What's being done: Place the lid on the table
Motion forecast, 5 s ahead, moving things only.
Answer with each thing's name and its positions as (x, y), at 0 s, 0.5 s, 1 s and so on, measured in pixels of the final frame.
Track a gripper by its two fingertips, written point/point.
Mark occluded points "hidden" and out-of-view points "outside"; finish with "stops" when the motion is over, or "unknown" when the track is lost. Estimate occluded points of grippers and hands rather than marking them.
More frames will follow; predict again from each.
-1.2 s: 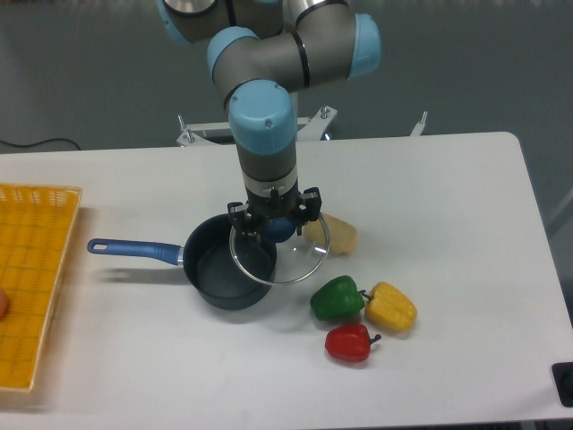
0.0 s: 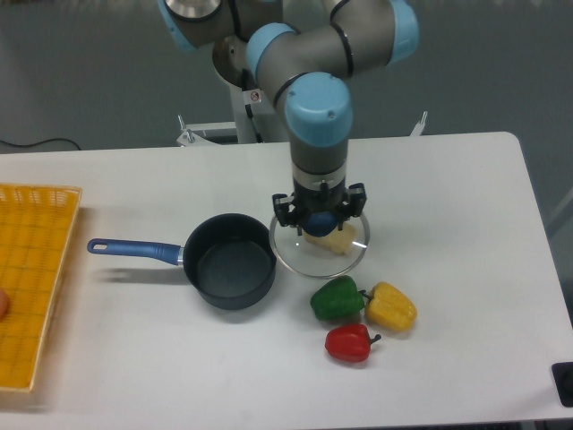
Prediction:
glass lid with blue knob: (320, 239) (355, 235) (387, 236) (415, 238) (429, 244) (439, 251) (441, 257) (441, 261) (438, 263) stops
gripper: (336, 228)/(303, 232) (372, 223)/(339, 225) (407, 224)/(374, 225) (436, 231)/(403, 230) (452, 240)/(420, 237) (457, 246)/(425, 243) (461, 255)/(429, 252) (460, 258)/(429, 255) (457, 260)/(426, 257) stops

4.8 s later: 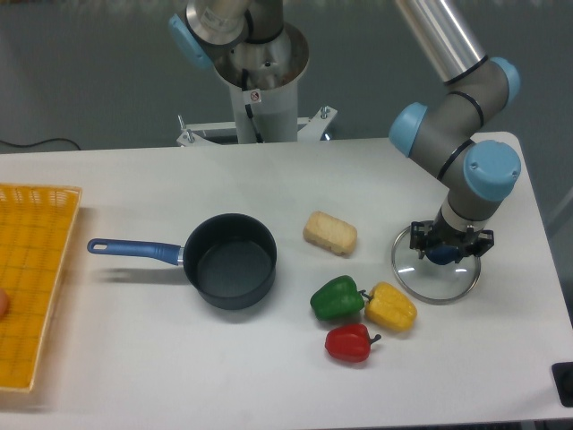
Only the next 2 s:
gripper: (454, 260)/(424, 256) (455, 260)/(423, 256) (458, 260)/(421, 256) (468, 258)/(421, 252) (479, 249)/(429, 243)

